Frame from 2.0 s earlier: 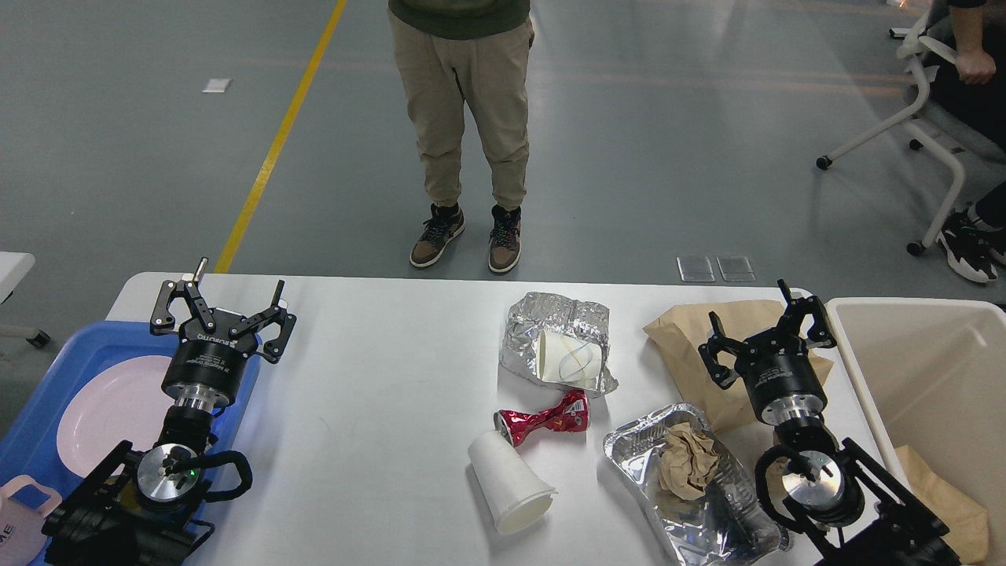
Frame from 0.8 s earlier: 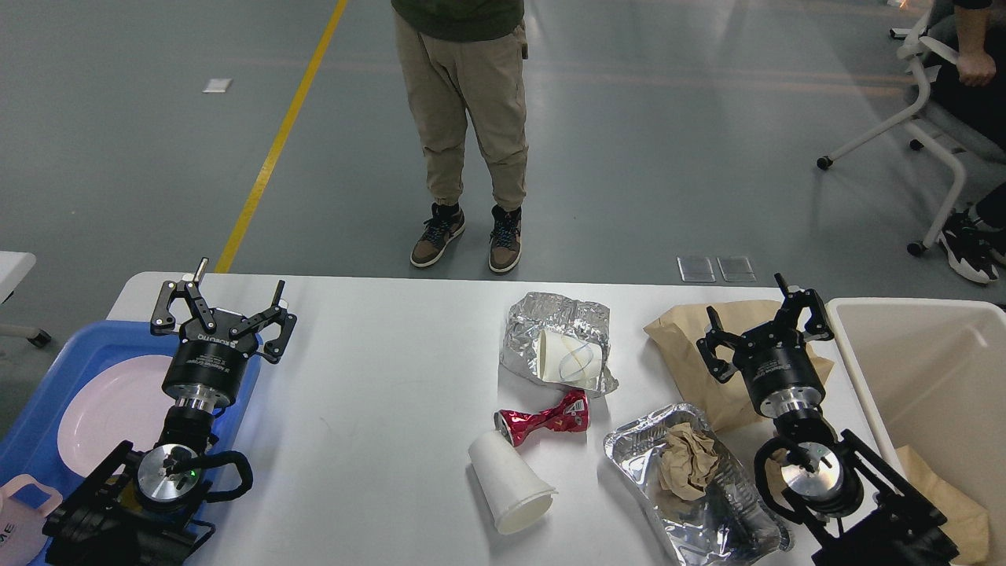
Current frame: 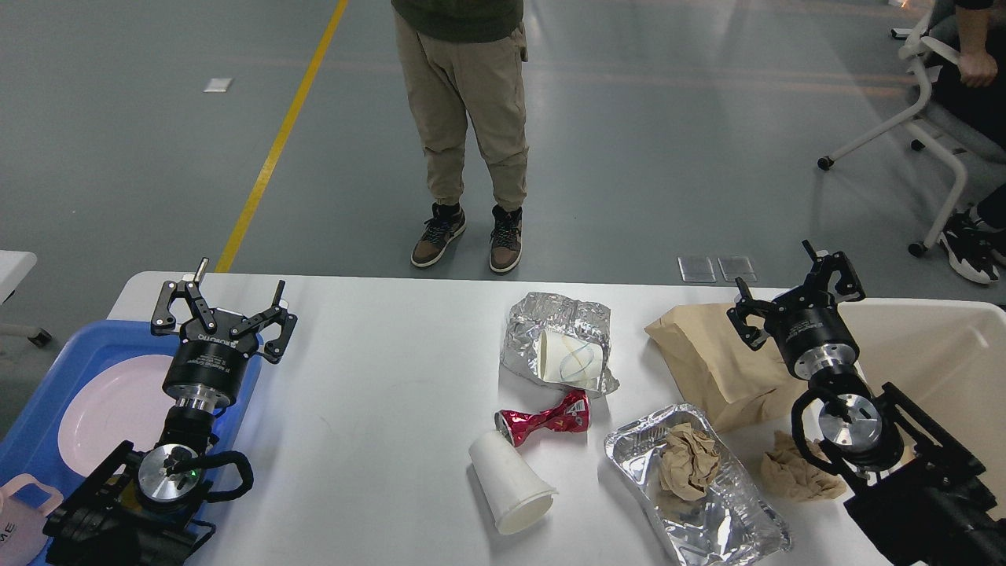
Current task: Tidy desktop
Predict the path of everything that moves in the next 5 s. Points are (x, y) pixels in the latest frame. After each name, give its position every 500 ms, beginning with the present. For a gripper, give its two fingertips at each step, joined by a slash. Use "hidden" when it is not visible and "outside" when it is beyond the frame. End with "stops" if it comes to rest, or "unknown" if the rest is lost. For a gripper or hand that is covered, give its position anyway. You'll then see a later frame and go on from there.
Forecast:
robot's right gripper: (799, 239)/(739, 273) (774, 247)/(720, 286) (777, 242)/(724, 282) (781, 223)/(739, 274) (737, 229)/(771, 275) (750, 294)/(831, 309) (766, 339)/(854, 342) (756, 318)/(837, 344) (754, 342)/(807, 388) (726, 373)/(764, 421) (735, 395)/(735, 395)

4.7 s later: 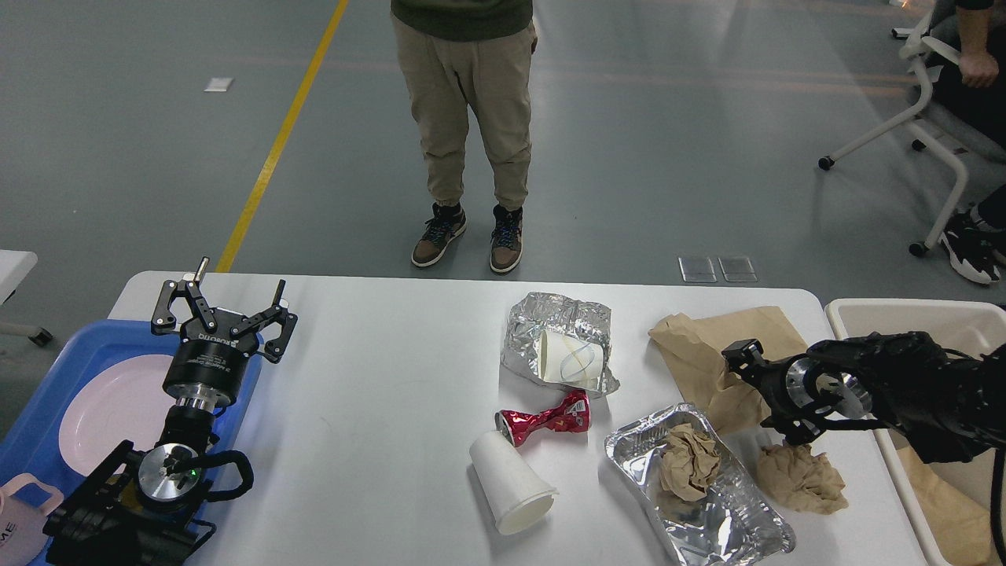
brown paper bag: (734, 366) (729, 367) (728, 365) (776, 329) (825, 325) (873, 367) (928, 414) (968, 450) (967, 456) (960, 469) (945, 500)
robot's right gripper: (733, 385)/(748, 405) (733, 398)/(733, 398) (731, 396)/(731, 396) (810, 339)/(810, 339) (870, 350)/(870, 350) (974, 383)/(974, 383) outside outside (976, 507)/(976, 507) (951, 475)/outside (955, 472)/outside

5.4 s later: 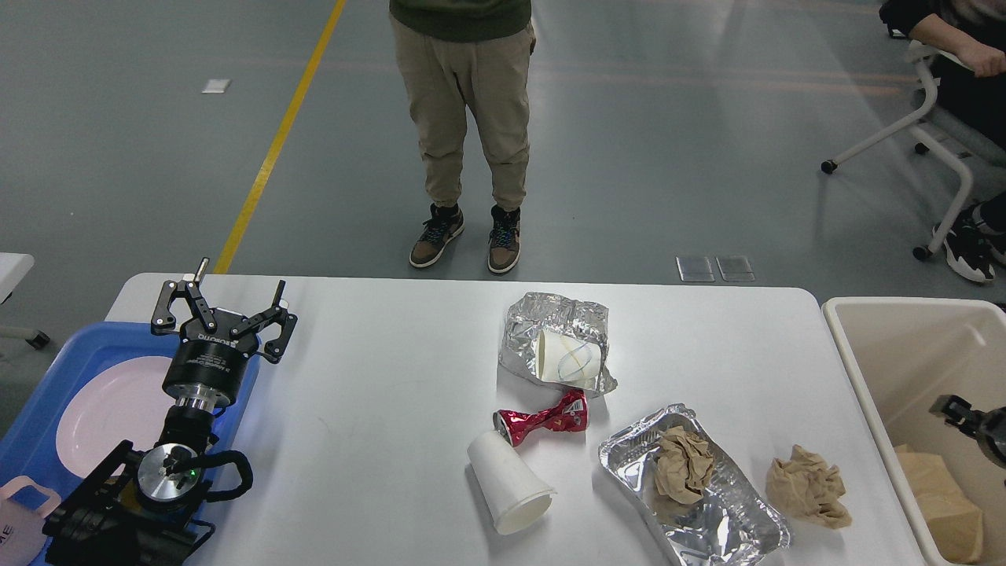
crumpled foil container: (556, 341) (556, 341) (556, 341) (556, 341) (556, 341) (556, 341) (556, 341) (556, 346) (561, 347) (579, 350) (588, 352)
patterned paper cup: (569, 357) (569, 357) (569, 357) (569, 357) (569, 357) (569, 357) (569, 357) (582, 343) (576, 344) (593, 345) (606, 347)
plain white paper cup: (511, 483) (511, 483) (511, 483) (511, 483) (511, 483) (511, 483) (511, 483) (501, 489) (483, 496) (489, 495) (501, 488)
robot's right gripper: (955, 425)/outside (860, 322)/(947, 339) (751, 359)/(847, 359) (742, 342)/(835, 346) (704, 321)/(782, 329) (633, 318)/(693, 326) (595, 334)/(650, 342) (606, 354)/(654, 361) (604, 362)/(647, 368) (630, 370)/(630, 370) (640, 372)/(640, 372)

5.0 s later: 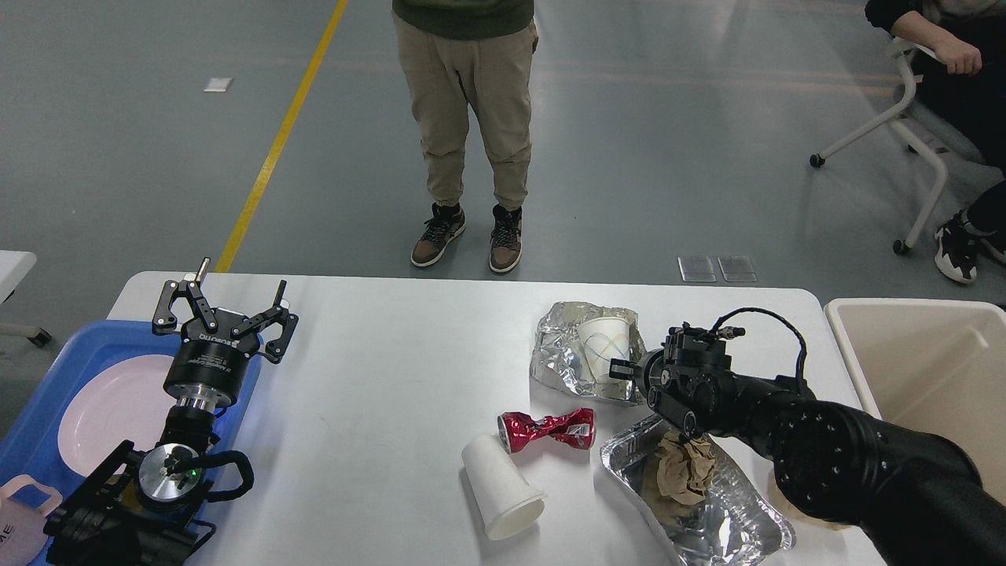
crumpled foil container: (588, 352) (608, 335) (653, 301) (694, 300) (862, 311) (967, 367) (977, 461) (960, 483) (948, 503) hidden hidden
patterned paper cup: (605, 347) (621, 332) (668, 293) (702, 289) (868, 301) (988, 363) (976, 461) hidden hidden hidden hidden
robot's right gripper: (640, 372)/(640, 372) (655, 359)/(655, 359) (714, 319)/(714, 319) (769, 320)/(769, 320) (909, 345)/(909, 345) outside outside (998, 541)/(999, 542) (988, 501)/outside (929, 420)/(999, 464) (824, 335)/(912, 349)

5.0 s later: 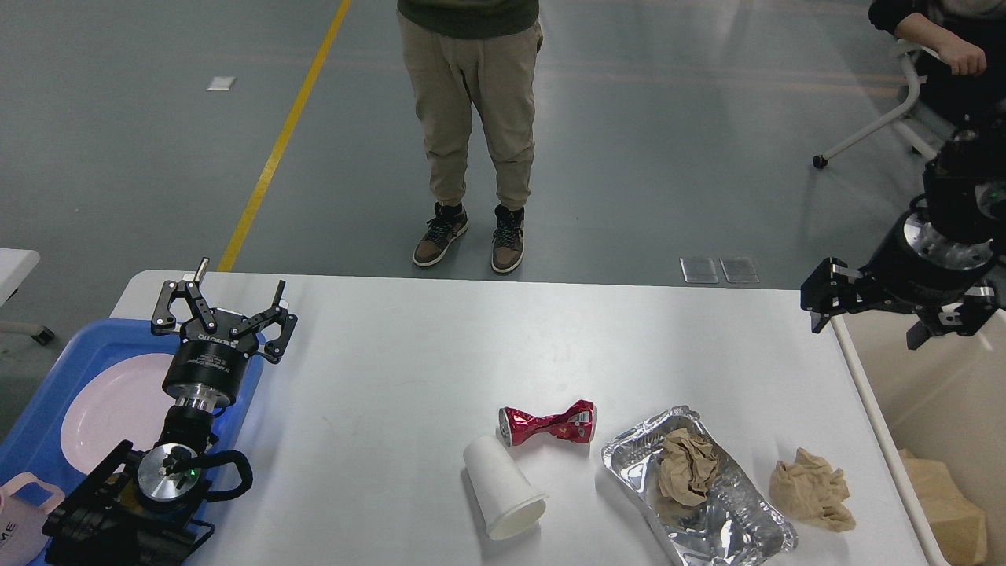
rectangular foil tray: (695, 491) (695, 491) (695, 491) (695, 491) (695, 491) (695, 491) (701, 506) (699, 505) (757, 451) (819, 394) (871, 380)
crumpled brown paper: (684, 465) (684, 465) (684, 465) (684, 465) hidden hidden hidden (693, 509) (765, 471) (843, 427) (904, 415)
robot's right gripper: (822, 333)/(910, 347) (762, 383)/(860, 374) (730, 418)/(822, 419) (665, 489)/(741, 484) (620, 535)/(681, 520) (635, 530)/(662, 525) (648, 527)/(648, 527) (645, 522)/(645, 522) (684, 469)/(684, 469) (738, 397)/(738, 397) (785, 388)/(785, 388)

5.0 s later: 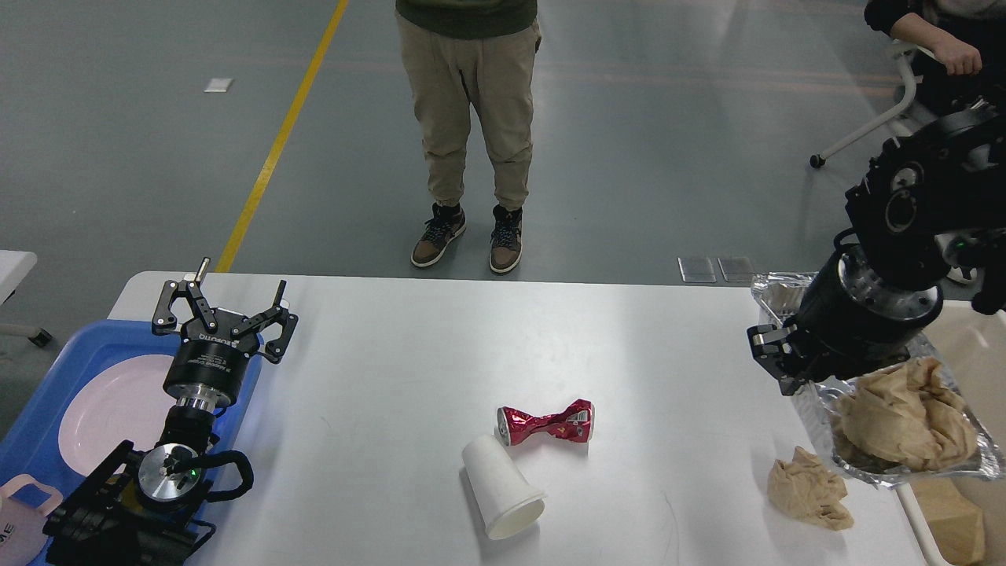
rectangular foil tray: (874, 380) (936, 417) (997, 454) (992, 454) (981, 462) (960, 477) (950, 489) (943, 494) stops
robot's right gripper: (792, 390)/(792, 390) (928, 397)/(928, 397) (980, 442)/(980, 442) (940, 443)/(940, 443) (935, 457)/(935, 457) (900, 433)/(975, 453) (903, 431)/(978, 451) (907, 429)/(983, 451) (884, 387)/(966, 408) (784, 365)/(879, 373) (764, 360)/(861, 368)

